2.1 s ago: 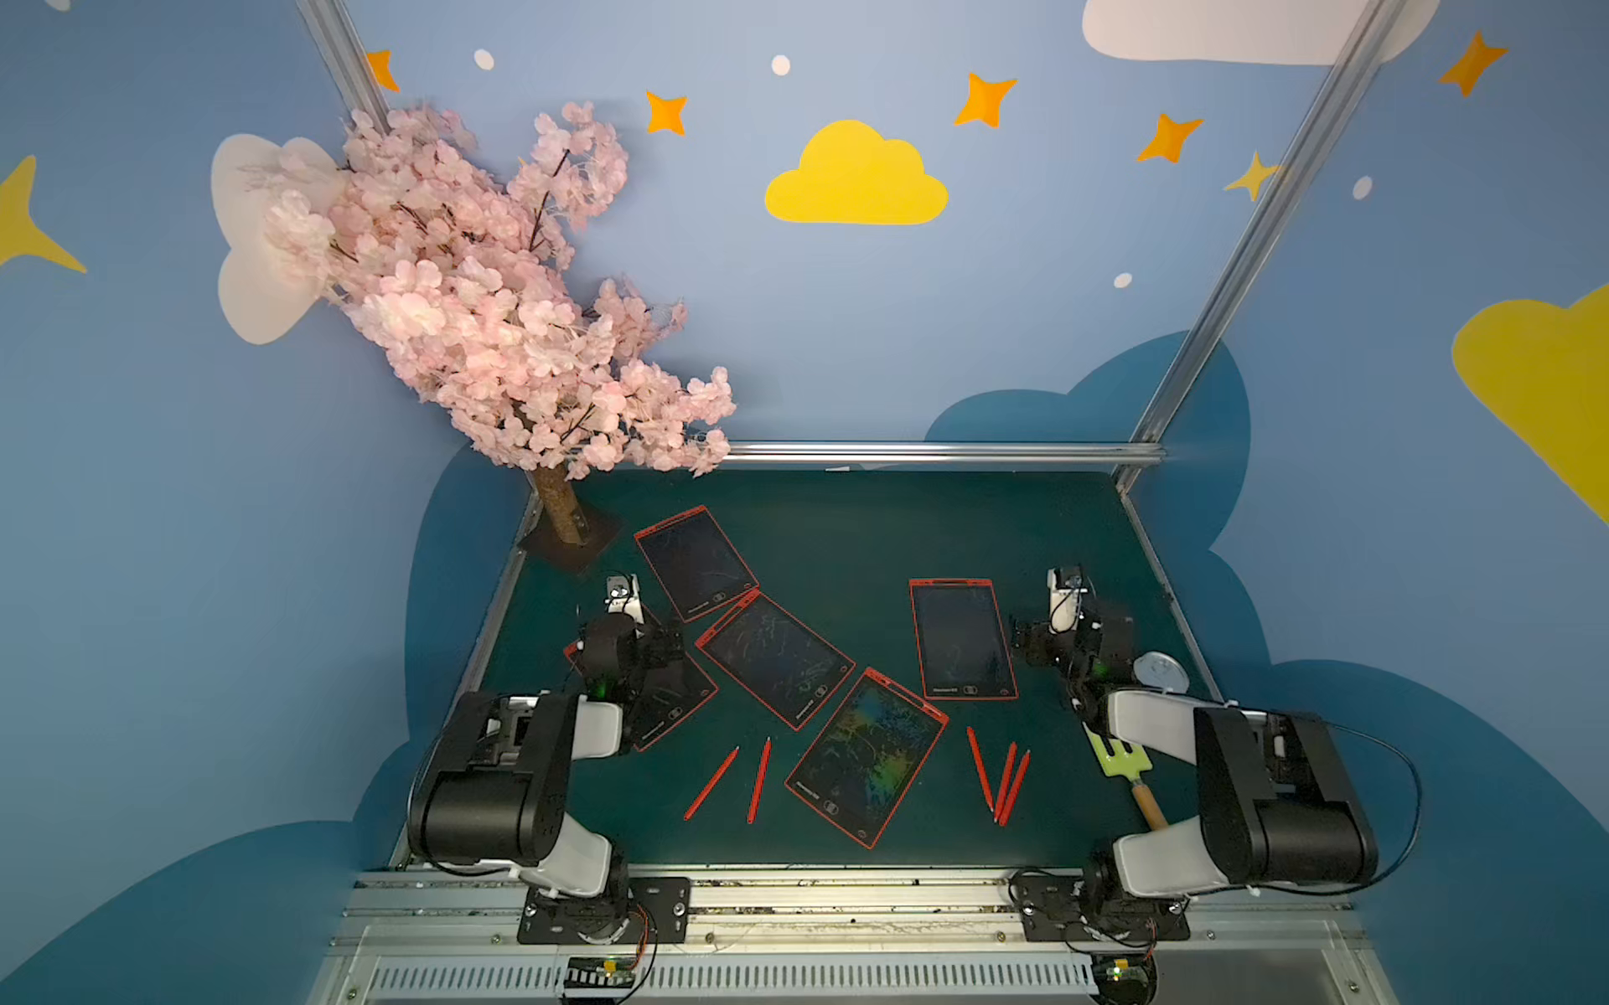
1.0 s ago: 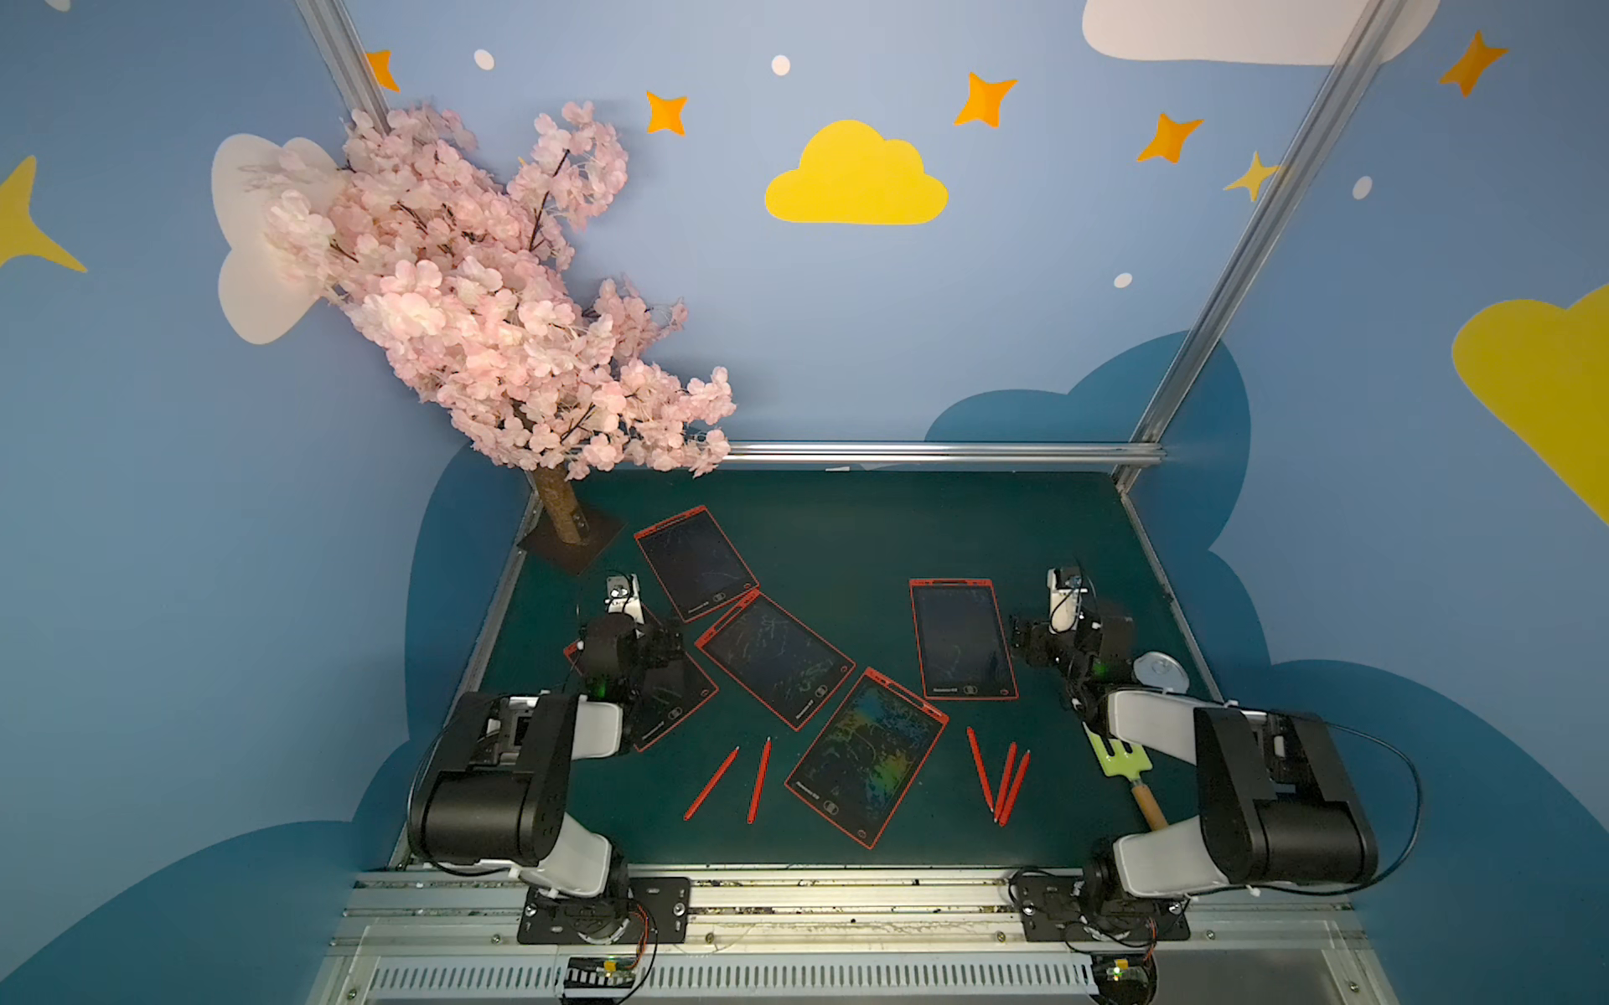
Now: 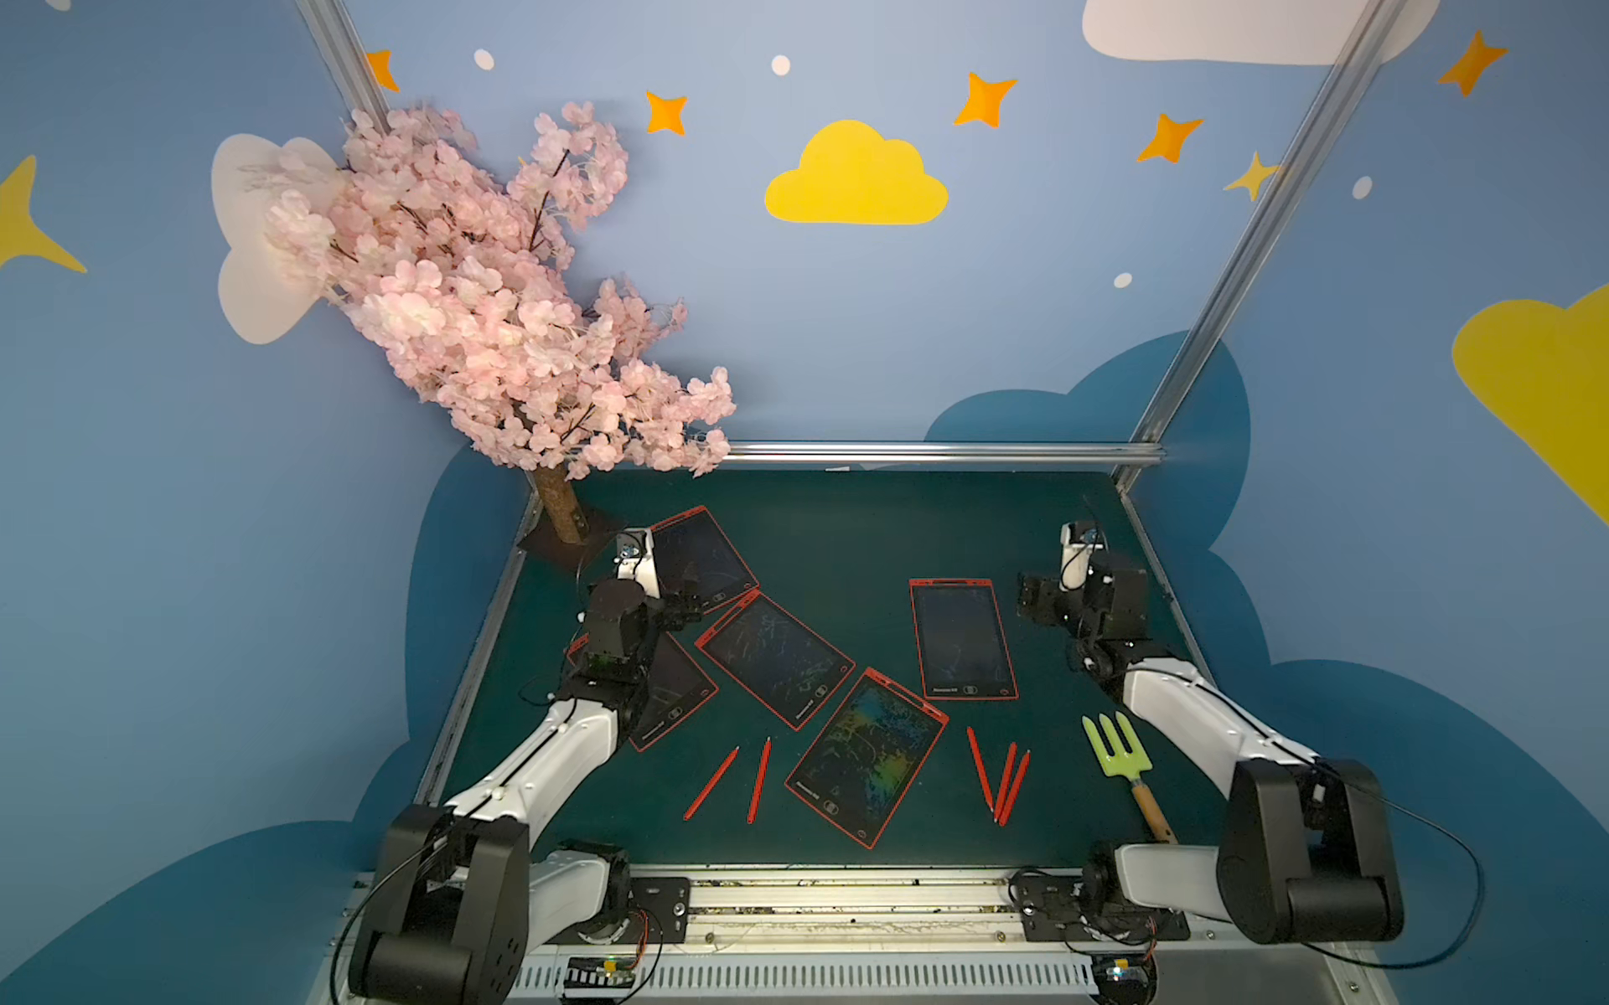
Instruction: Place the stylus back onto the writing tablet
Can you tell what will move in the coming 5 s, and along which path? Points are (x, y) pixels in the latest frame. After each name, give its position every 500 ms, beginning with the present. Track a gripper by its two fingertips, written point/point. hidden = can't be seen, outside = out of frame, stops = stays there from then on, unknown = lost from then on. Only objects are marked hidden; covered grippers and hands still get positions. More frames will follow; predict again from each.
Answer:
left gripper: (701, 588)/(696, 616) (779, 575)/(767, 618) (787, 633)/(777, 678) (790, 655)/(782, 702) (794, 676)/(787, 723) (800, 696)/(792, 740) (802, 703)/(795, 746) (802, 701)/(795, 746) (802, 701)/(795, 746) (808, 700)/(801, 745) (825, 695)/(818, 741)
right gripper: (1021, 583)/(1023, 613) (1023, 583)/(1026, 623) (1003, 661)/(1006, 703) (981, 672)/(985, 711) (969, 685)/(974, 719) (970, 700)/(977, 728) (970, 715)/(978, 739) (970, 731)/(978, 751) (970, 738)/(978, 754) (972, 744)/(978, 749) (966, 733)/(974, 738)

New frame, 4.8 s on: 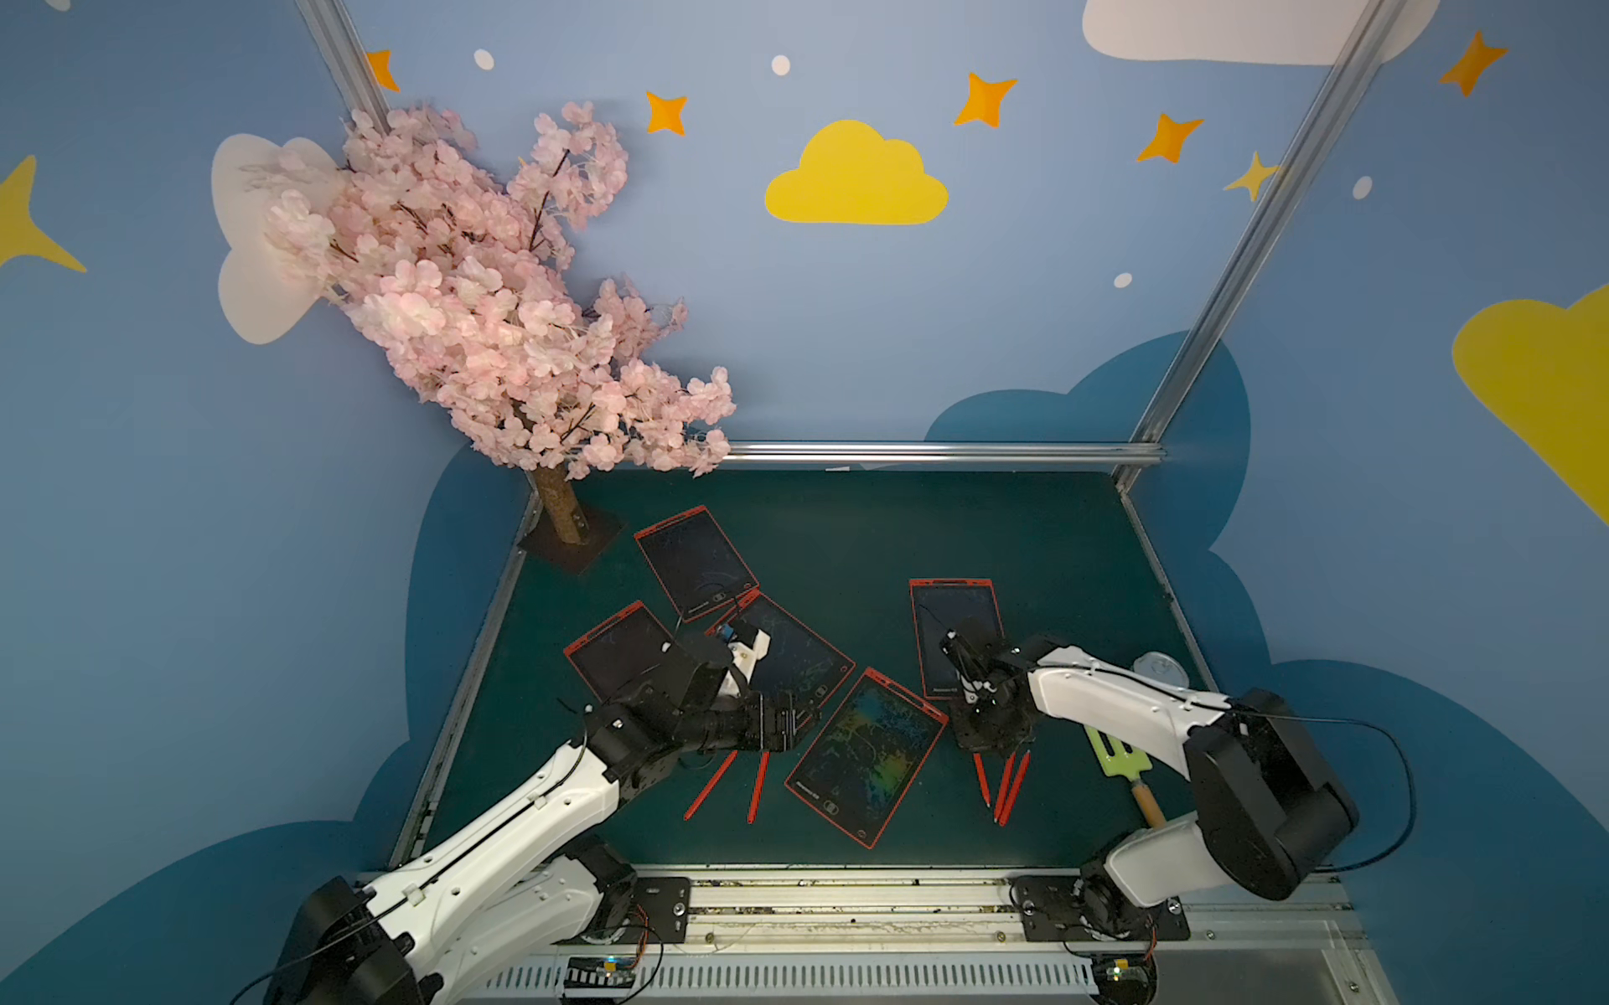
red stylus: (978, 764) (965, 739) (951, 715) (940, 698) (937, 698) (934, 697) (931, 695) (927, 692) (922, 689) stops
left gripper: (817, 698)/(809, 744) (837, 691)/(830, 736) (869, 683)/(861, 727) (902, 676)/(895, 719) (921, 679)/(916, 717) (933, 684)/(929, 713) (935, 693)/(934, 704) (932, 695)/(932, 700) (927, 693)/(927, 698) stops
right gripper: (970, 741)/(978, 746) (960, 721)/(968, 726) (946, 698)/(954, 704) (935, 681)/(943, 688) (934, 679)/(941, 687) (932, 676)/(940, 687) (929, 671)/(938, 690) (932, 671)/(941, 698) (940, 676)/(945, 709) (948, 681)/(950, 721) (938, 671)/(941, 711)

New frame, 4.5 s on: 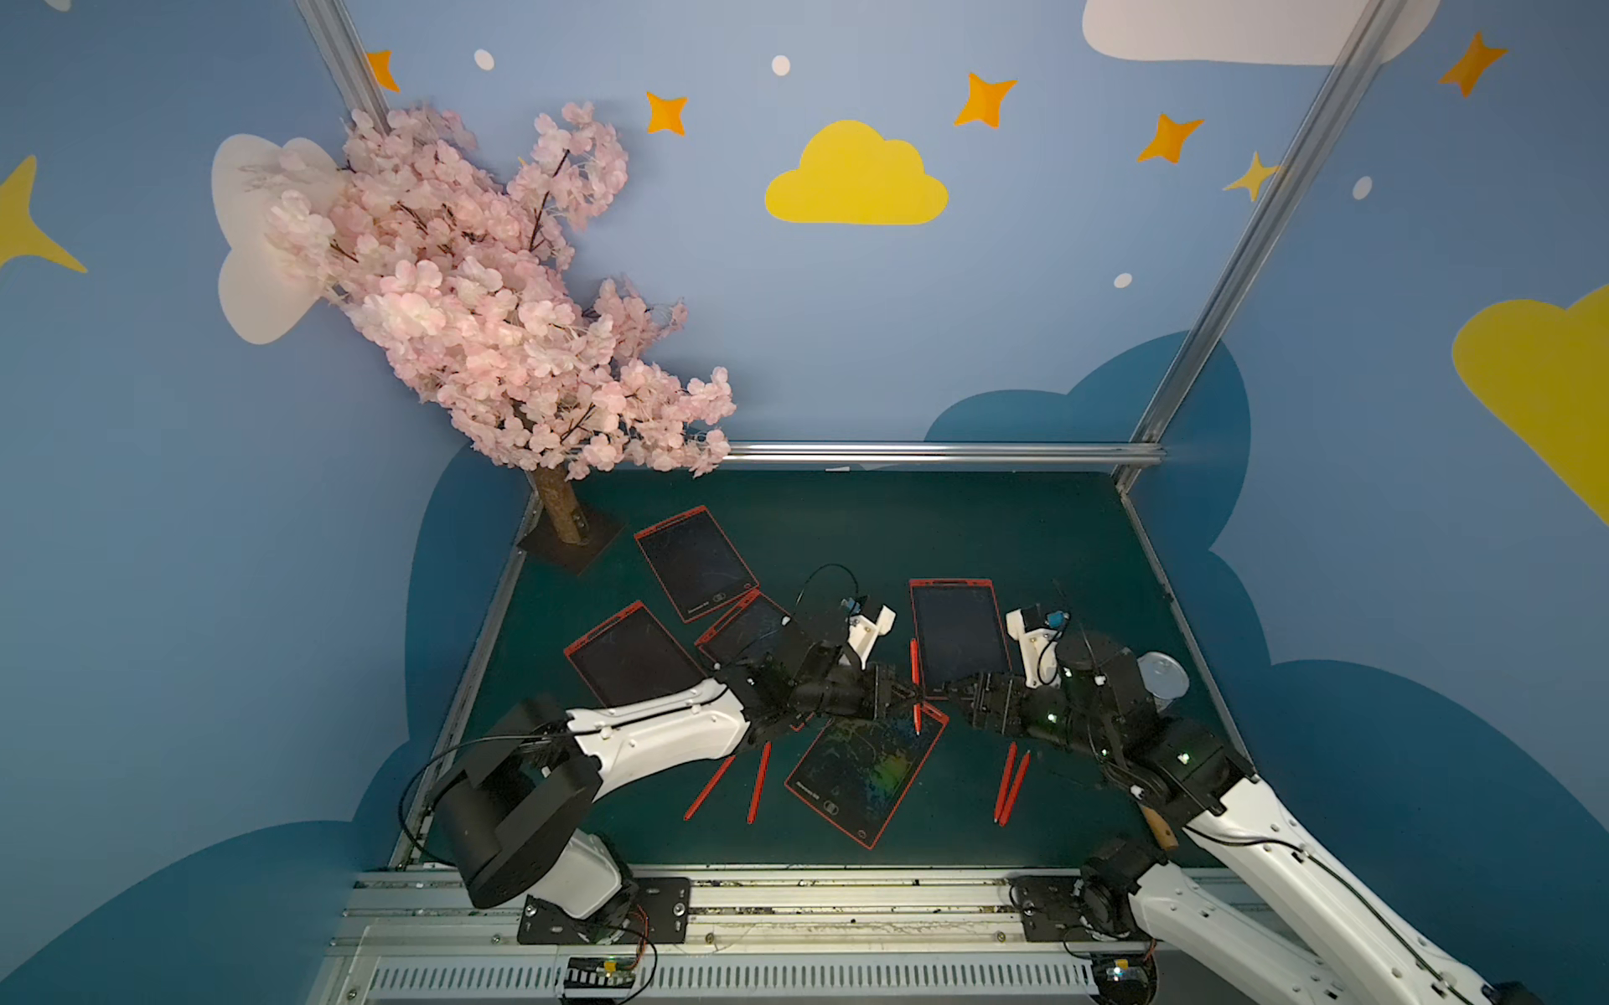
left gripper: (923, 691)/(923, 696) (919, 686)/(919, 691) (915, 681)/(915, 686) (910, 681)/(910, 686) (908, 684)/(908, 689) (911, 688)/(911, 693) (913, 687)/(912, 696) (913, 683)/(909, 707) (891, 690)/(884, 729) (863, 725)/(858, 752) (836, 760)/(832, 775)
right gripper: (948, 681)/(950, 721) (938, 671)/(941, 711) (928, 662)/(931, 702) (916, 652)/(918, 694) (905, 647)/(907, 690) (903, 653)/(906, 685) (905, 664)/(908, 673) (907, 665)/(911, 673) (911, 667)/(917, 674) stops

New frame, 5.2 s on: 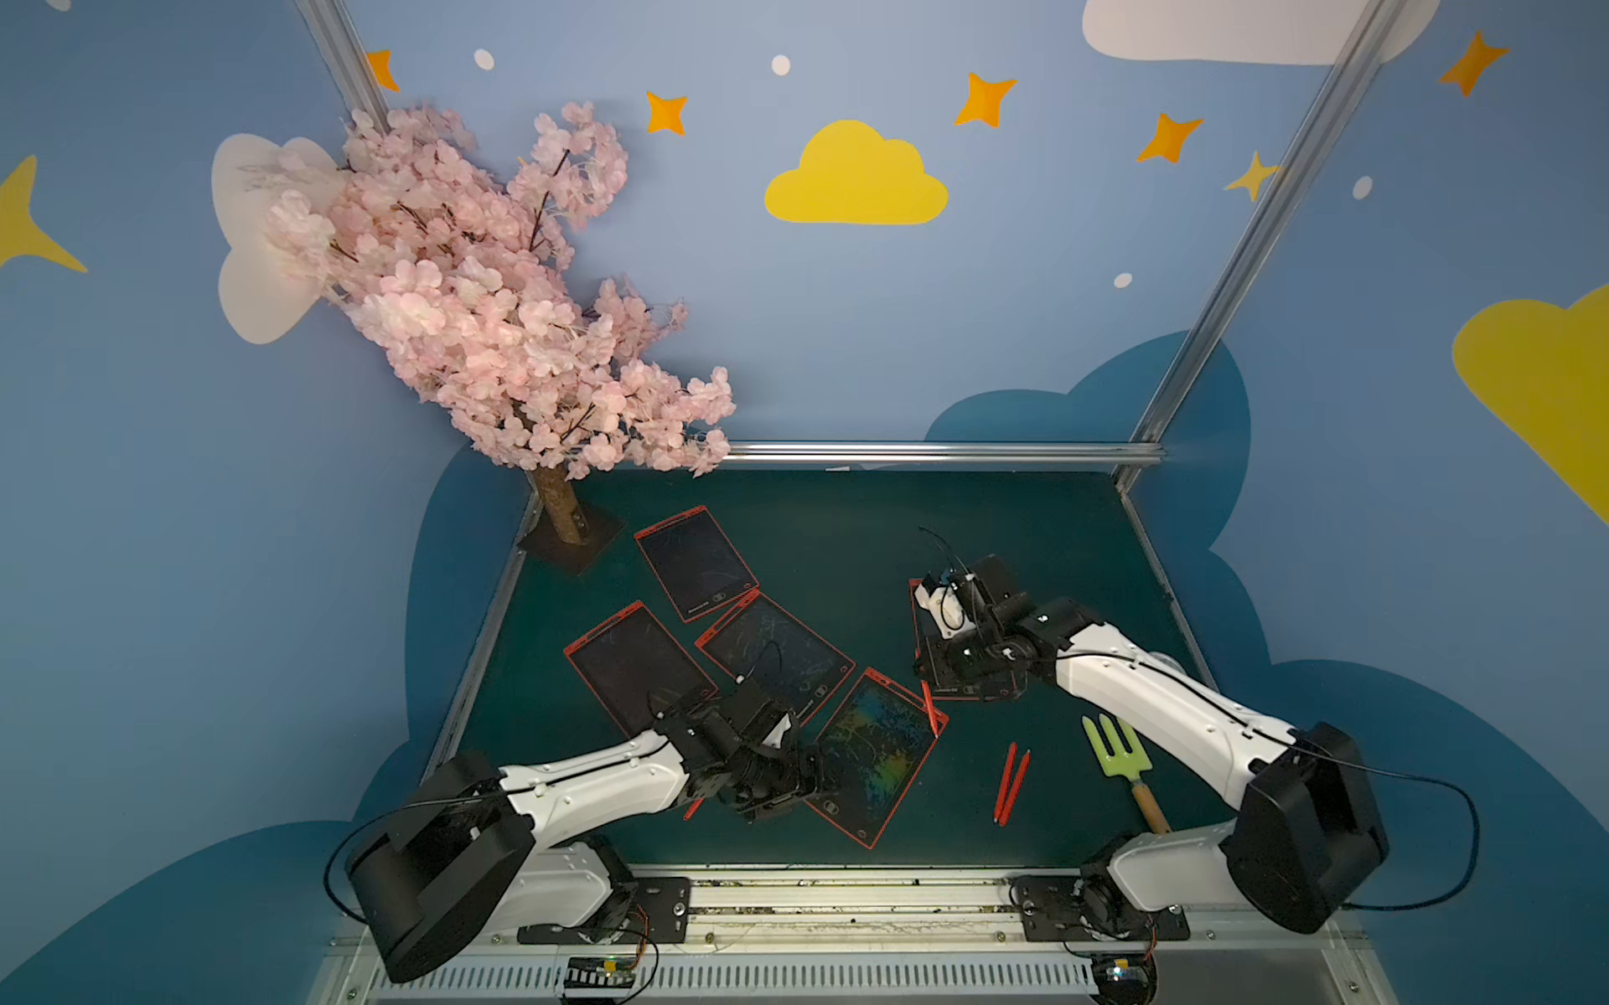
red stylus: (928, 693) (935, 700) (941, 707) (960, 711) (968, 703) stops
red writing tablet with colorful scribbles: (867, 756) (881, 743) (895, 729) (905, 719) stops
left gripper: (825, 774)/(822, 784) (833, 730)/(829, 741) (841, 687)/(836, 697) (855, 653)/(850, 668) (855, 598)/(850, 626) (857, 633)/(850, 661) (859, 648)/(849, 677) (860, 663)/(847, 693) stops
right gripper: (920, 673)/(928, 678) (928, 681)/(936, 686) (936, 689)/(944, 694) (955, 693)/(963, 698) (960, 683)/(968, 688) stops

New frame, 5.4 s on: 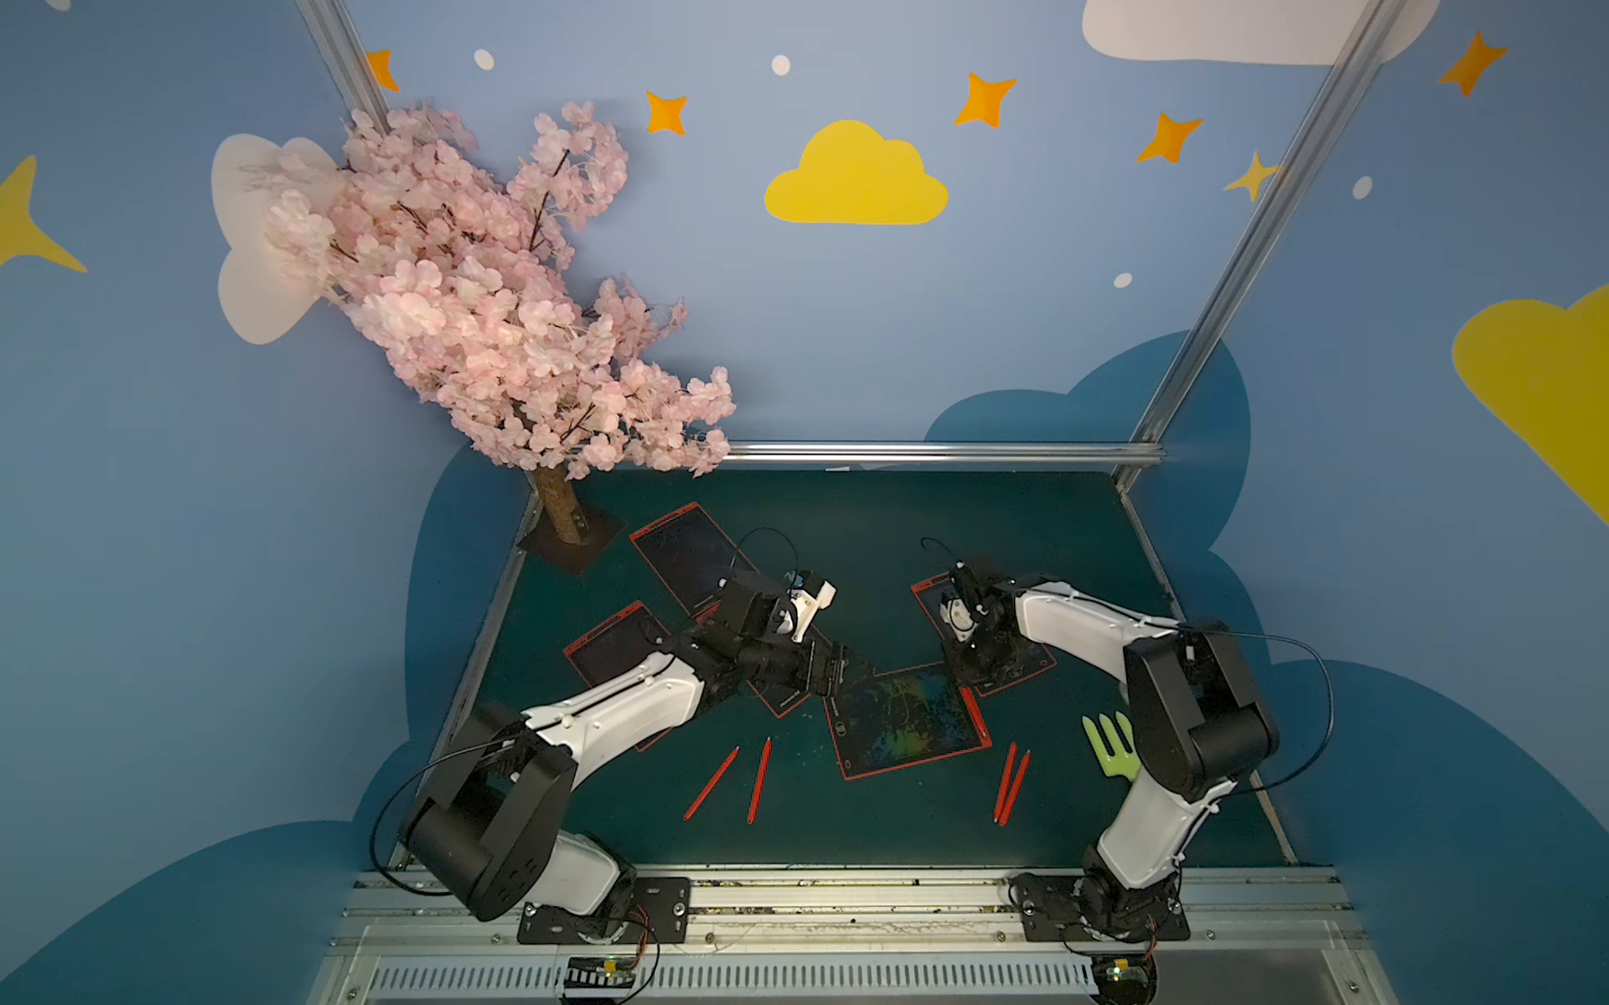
left gripper: (862, 661)/(850, 696) (862, 658)/(850, 693) (862, 658)/(850, 693) (863, 656)/(851, 691) (869, 638)/(857, 675) (876, 608)/(866, 642) (867, 606)/(859, 639) (893, 581)/(882, 611) (917, 593)/(907, 621) (938, 594)/(926, 623) (950, 589)/(932, 623)
right gripper: (963, 681)/(970, 686) (963, 681)/(970, 686) (963, 688)/(970, 693) (962, 688)/(970, 693) (959, 681)/(966, 686) (954, 658)/(961, 668) (957, 644)/(967, 664) (1002, 629)/(1017, 665) (1028, 619)/(1046, 660) (1036, 610)/(1058, 656) (1036, 608)/(1058, 655)

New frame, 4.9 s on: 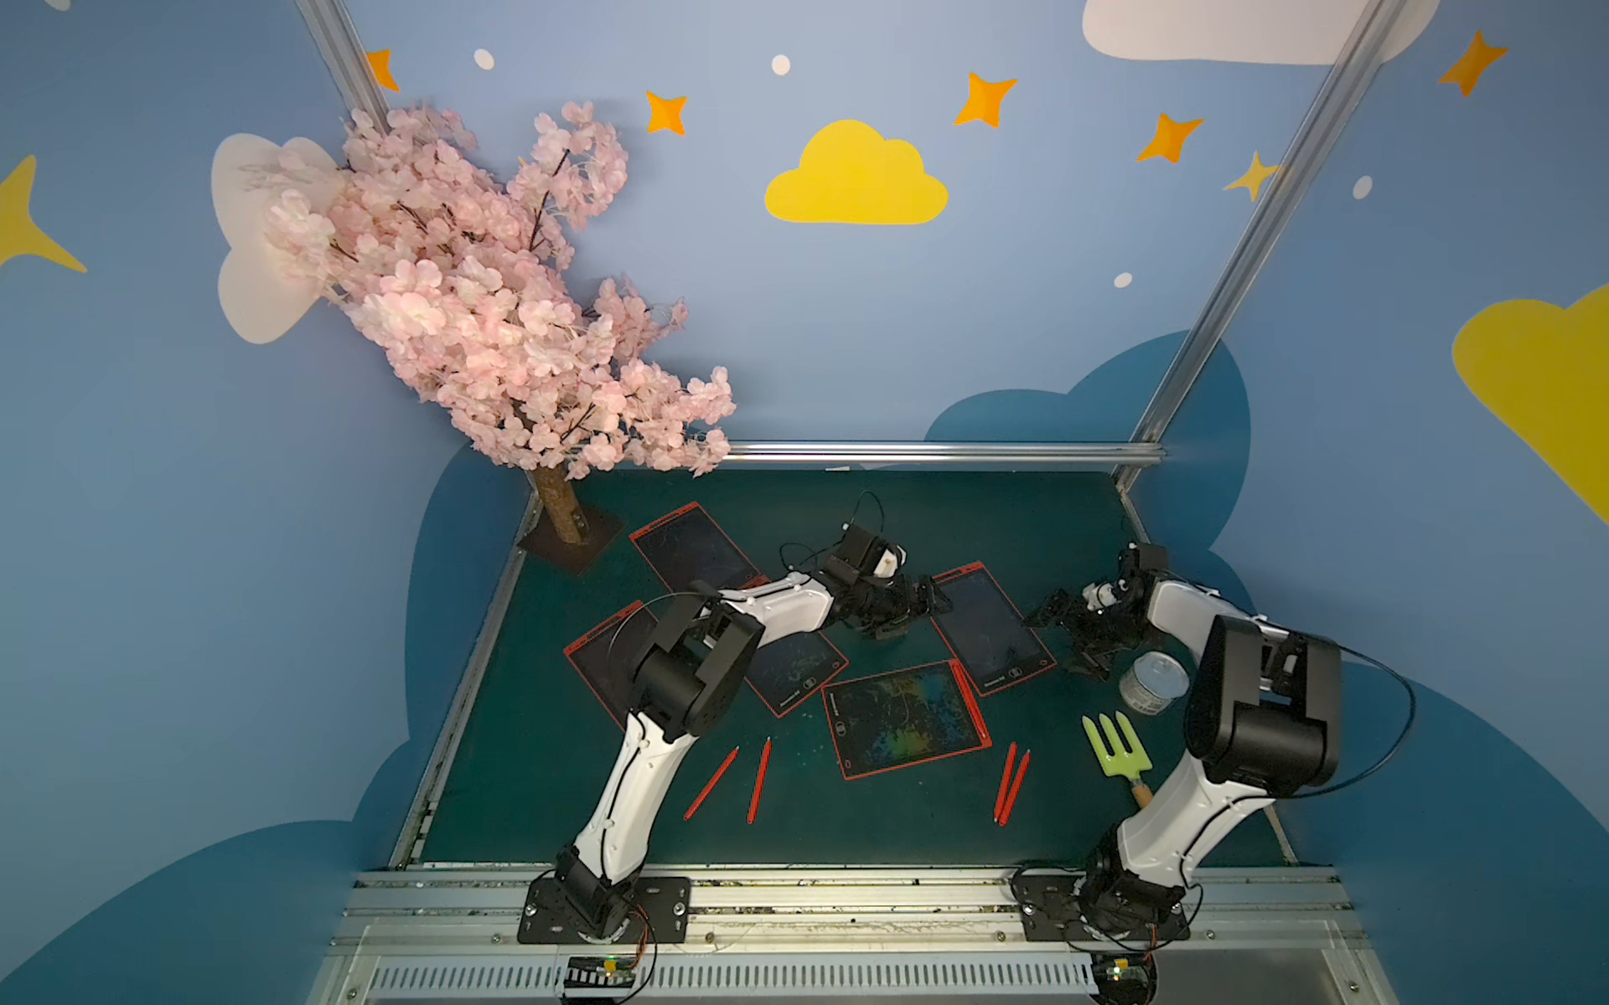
blank red writing tablet: (983, 628) (983, 628) (1003, 623) (1016, 626) (993, 613) (966, 598) (961, 592) (957, 592) (947, 596) (938, 600) (920, 606)
left gripper: (948, 590)/(930, 623) (960, 583)/(938, 621) (988, 570)/(950, 613) (1001, 560)/(968, 603) (986, 550)/(950, 588) (930, 510)/(904, 541) (914, 547)/(887, 575) (906, 574)/(880, 601) (903, 570)/(879, 597) (900, 565)/(878, 593) (898, 555)/(877, 585)
right gripper: (1036, 608)/(1058, 656) (1036, 606)/(1058, 653) (1043, 603)/(1063, 653) (1041, 603)/(1063, 653) (1001, 600)/(1023, 651) (938, 600)/(968, 644) (964, 583)/(996, 625) (985, 569)/(1018, 611) (976, 564)/(1011, 605) (968, 560)/(1005, 599) (950, 580)/(991, 618)

